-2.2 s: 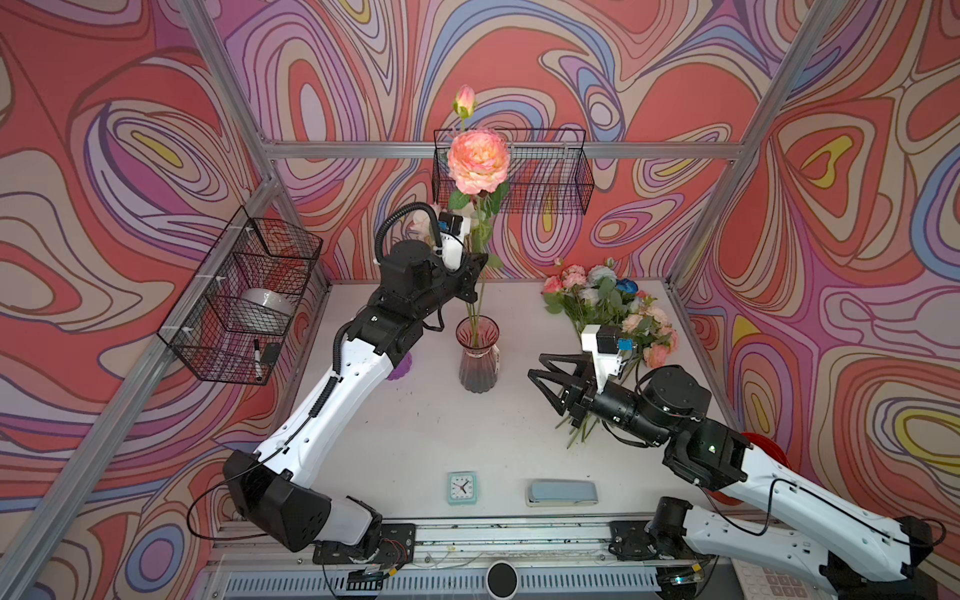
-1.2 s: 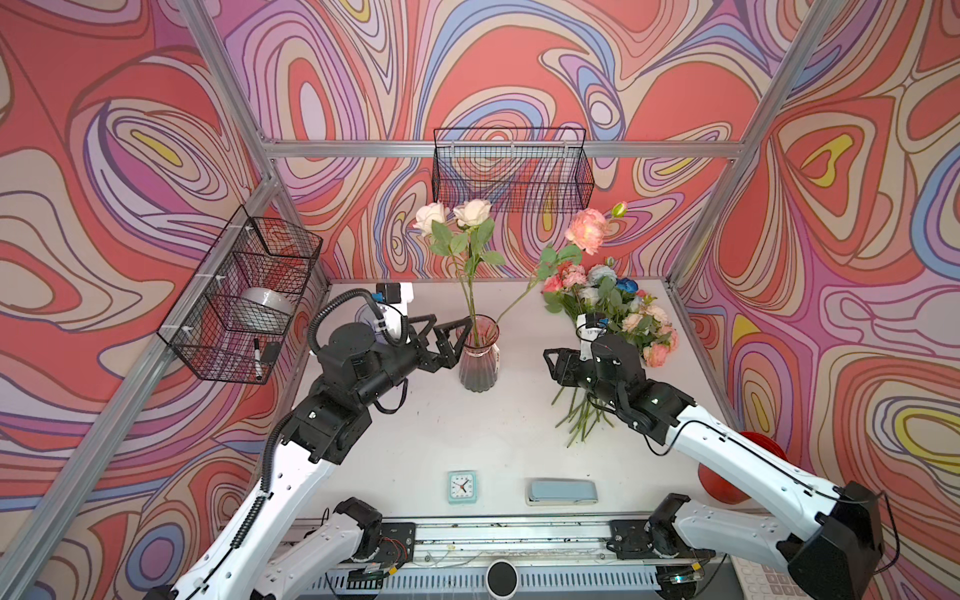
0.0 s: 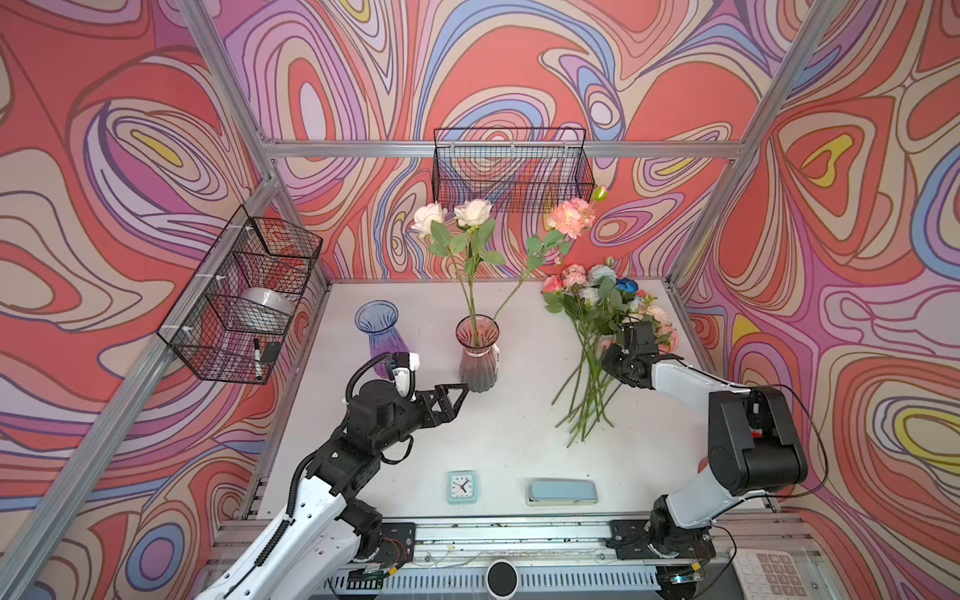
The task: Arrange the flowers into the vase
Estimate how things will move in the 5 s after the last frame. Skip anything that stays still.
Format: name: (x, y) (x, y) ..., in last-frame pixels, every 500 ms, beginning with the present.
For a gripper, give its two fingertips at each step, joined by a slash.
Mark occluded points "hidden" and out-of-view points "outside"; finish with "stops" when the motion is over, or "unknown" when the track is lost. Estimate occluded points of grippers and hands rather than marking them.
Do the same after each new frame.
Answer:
dark blue rose: (607, 339) (607, 339) (609, 340) (613, 328) (620, 301) (559, 297) (475, 316) (455, 318) (434, 253) (434, 209) (446, 225)
robot's left gripper: (440, 393)/(467, 388) (440, 393)/(467, 388) (440, 393)/(467, 388) (446, 389)/(472, 385) (462, 376)/(481, 381) (466, 357)/(481, 374) (473, 353)/(480, 364) (473, 353)/(474, 354) (456, 279)/(458, 280) (439, 228)/(441, 229) (454, 239)/(458, 240)
robot's right gripper: (606, 362)/(613, 367) (606, 345)/(609, 347) (607, 353)/(607, 353) (620, 338)/(620, 338) (613, 334)/(613, 334) (563, 343)/(564, 343) (473, 396)/(473, 396) (470, 391)/(477, 379) (520, 378)/(528, 365) (522, 379)/(532, 367) (528, 379)/(537, 367)

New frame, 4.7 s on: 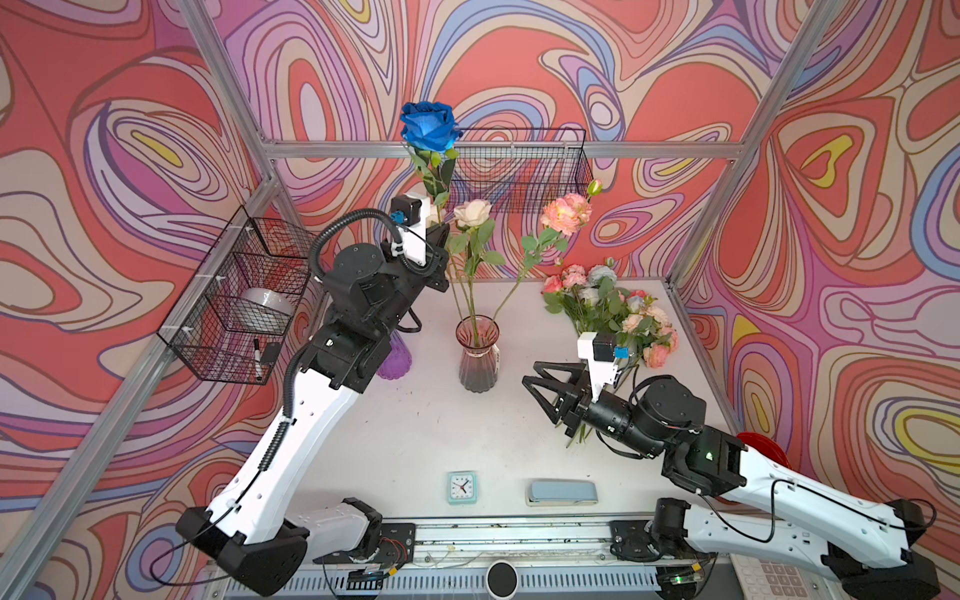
dark blue rose: (441, 202) (449, 240) (456, 270) stops
cream double-bloom flower: (627, 352) (627, 352) (627, 352) (627, 352) (627, 352) (627, 352) (628, 347) (630, 334) (631, 321) (584, 335) (537, 350)
robot's left gripper: (445, 225)/(448, 226) (446, 250)/(466, 256) (425, 251)/(469, 260) (408, 318)/(445, 320) (436, 397)/(463, 389) (436, 400)/(462, 391) (435, 402)/(461, 394) (434, 403)/(461, 395) (436, 391)/(463, 385) (461, 387)/(481, 392) (510, 401)/(522, 418)
robot's right gripper: (524, 378)/(534, 366) (528, 379)/(538, 367) (518, 380)/(534, 366) (526, 365)/(542, 364) (573, 355)/(586, 361) (612, 353)/(622, 360) (616, 355)/(623, 360) (622, 355)/(622, 355) (624, 331)/(624, 331) (594, 335)/(595, 335) (538, 364)/(538, 364)

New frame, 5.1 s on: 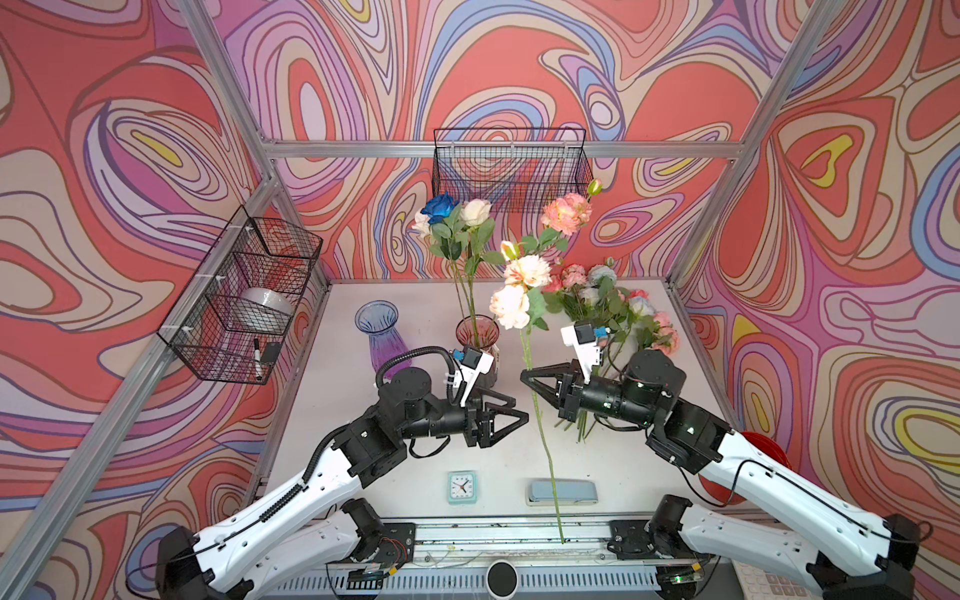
cream double-bloom flower: (528, 352) (510, 353) (488, 335) (450, 238) (472, 193) (499, 242) (517, 279) stops
robot's left gripper: (515, 403)/(527, 419) (522, 409)/(525, 414) (511, 396)/(512, 397) (474, 298)/(477, 300) (469, 243)/(472, 244) (480, 274)/(492, 279) (449, 263)/(495, 273) (431, 340)/(469, 342) (430, 386)/(464, 383) (433, 396)/(465, 393) (432, 397)/(464, 393)
robot's right gripper: (522, 375)/(522, 375) (496, 379)/(496, 379) (522, 369)/(528, 360) (538, 368)/(546, 360) (543, 370)/(551, 361) (547, 370)/(555, 361) (542, 371)/(552, 362) (523, 376)/(541, 373) (566, 361)/(577, 363) (604, 372)/(611, 377) (602, 368)/(608, 372)

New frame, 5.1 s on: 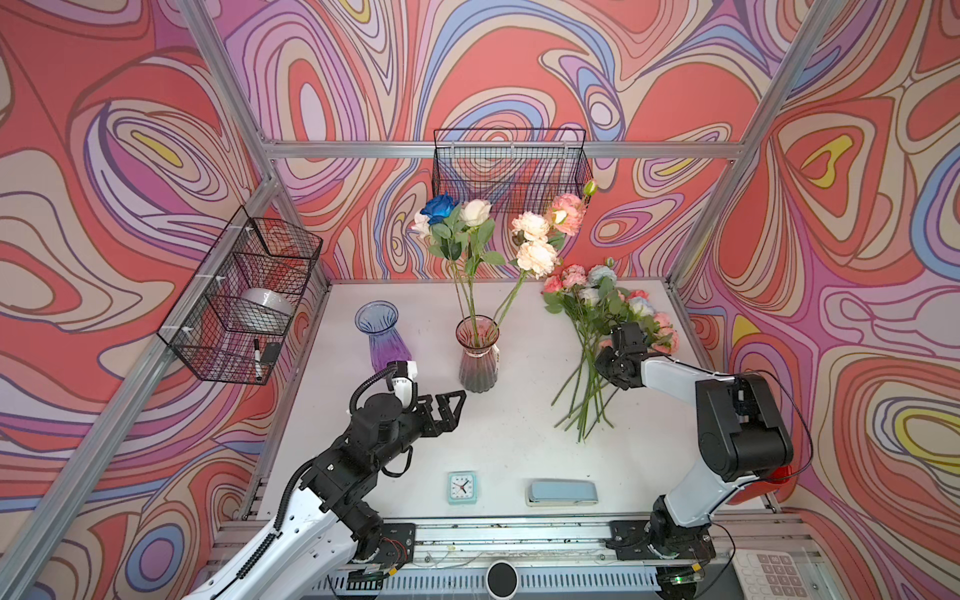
pale blue rose: (617, 351) (618, 352) (633, 331) (655, 297) (554, 310) (453, 322) (451, 321) (447, 318) (438, 252) (462, 189) (464, 232)
robot's left gripper: (432, 397)/(464, 393) (432, 397)/(463, 394) (432, 394)/(463, 391) (437, 382)/(467, 386) (447, 378)/(473, 392) (458, 374)/(473, 391) (465, 374)/(471, 381) (468, 374)/(469, 375) (460, 322)/(461, 323) (460, 252)/(463, 253) (461, 262)/(463, 262)
robot's right gripper: (602, 366)/(607, 371) (604, 372)/(604, 372) (622, 350)/(622, 350) (630, 331)/(630, 331) (578, 328)/(578, 328) (478, 390)/(478, 389) (469, 389)/(469, 389) (466, 393)/(467, 391) (501, 395)/(509, 382) (518, 392)/(527, 379) (520, 392)/(529, 380)

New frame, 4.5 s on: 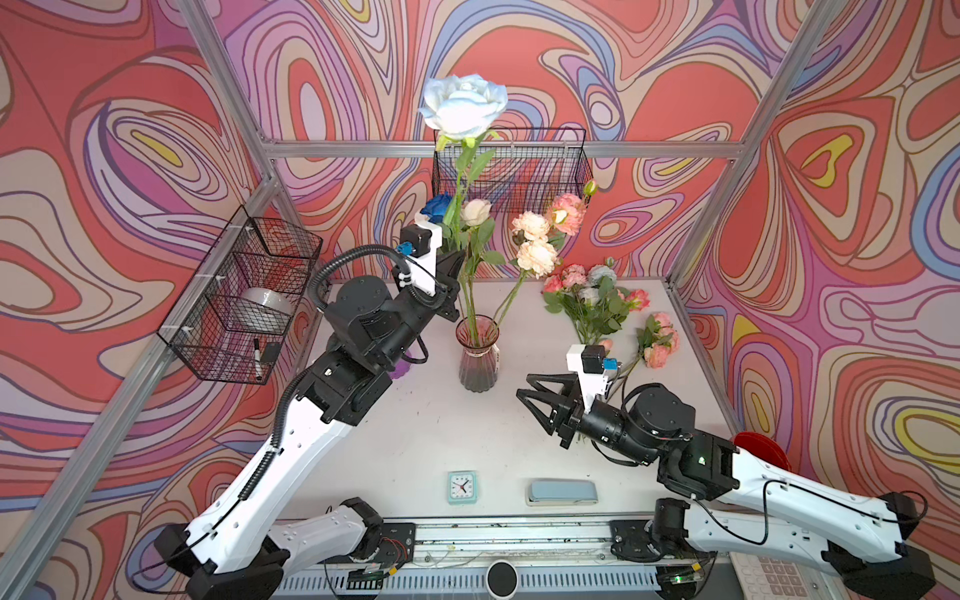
pale blue rose: (462, 189) (464, 232) (466, 274) stops
pink tulip: (594, 384) (594, 384) (594, 384) (594, 384) (594, 384) (594, 384) (594, 384) (601, 369) (607, 355) (525, 330) (463, 288)
robot's left gripper: (460, 252)/(463, 253) (461, 262)/(463, 262) (448, 281)/(473, 285) (421, 282)/(463, 287) (421, 346)/(453, 348) (424, 374)/(451, 374) (426, 383)/(453, 383) (426, 385)/(453, 384) (427, 386)/(454, 386) (414, 395)/(443, 391) (411, 397)/(441, 392)
robot's right gripper: (518, 392)/(527, 379) (520, 392)/(529, 380) (521, 393)/(530, 380) (521, 392)/(533, 380) (540, 384)/(560, 380) (597, 373)/(610, 381) (590, 372)/(600, 377) (590, 382)/(591, 382) (605, 358)/(605, 358) (526, 346)/(526, 346) (467, 306)/(467, 306)

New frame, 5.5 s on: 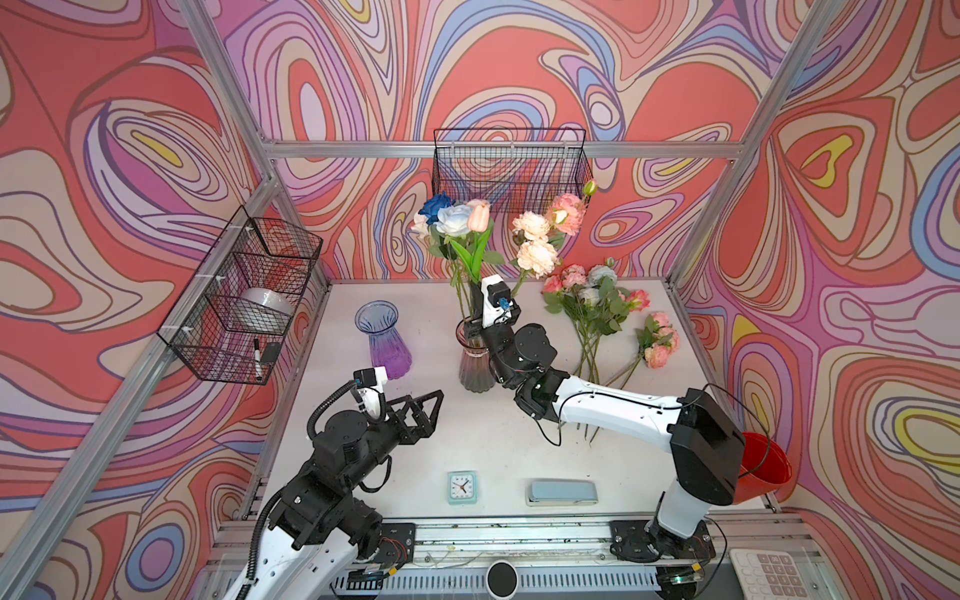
pink tulip: (474, 270) (477, 318) (487, 330) stops
pink rosebud: (593, 342) (593, 342) (593, 342) (593, 342) (593, 342) (593, 342) (593, 342) (595, 341) (601, 325) (633, 291) (645, 254)
robot's right gripper: (473, 281)/(473, 281) (467, 309)/(487, 303) (505, 348)/(525, 343) (565, 365)/(582, 369) (612, 383)/(622, 391) (599, 349)/(606, 353) (589, 377)/(594, 379) (592, 375)/(593, 375) (592, 356)/(592, 356) (607, 329)/(607, 329) (629, 318)/(629, 318)

